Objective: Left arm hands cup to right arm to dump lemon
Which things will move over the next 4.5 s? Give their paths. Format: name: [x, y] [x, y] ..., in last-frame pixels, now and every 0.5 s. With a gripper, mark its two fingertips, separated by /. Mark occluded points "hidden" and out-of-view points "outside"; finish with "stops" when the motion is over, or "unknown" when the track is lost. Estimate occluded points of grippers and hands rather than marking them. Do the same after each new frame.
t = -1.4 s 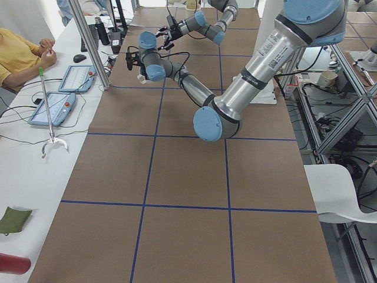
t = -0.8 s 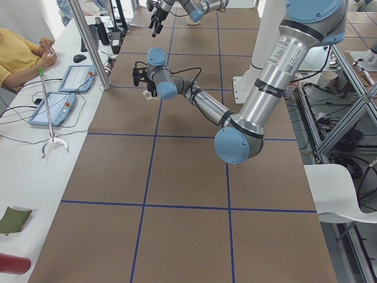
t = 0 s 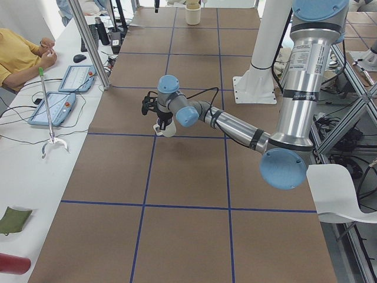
white mug: [166, 129] [173, 147] [172, 155] [171, 159] stops
robot's left gripper: [164, 130]/[164, 130] [170, 146]/[170, 146] [168, 154]/[168, 154] [166, 158]/[167, 154] [160, 164]/[166, 150] [150, 177]/[159, 160] [159, 196]/[167, 176] stops
robot's right gripper: [157, 12]/[156, 6] [161, 3]/outside [165, 3]/outside [166, 3]/outside [166, 3]/outside [168, 4]/outside [173, 7]/[172, 1] [176, 8]/[176, 2] stops

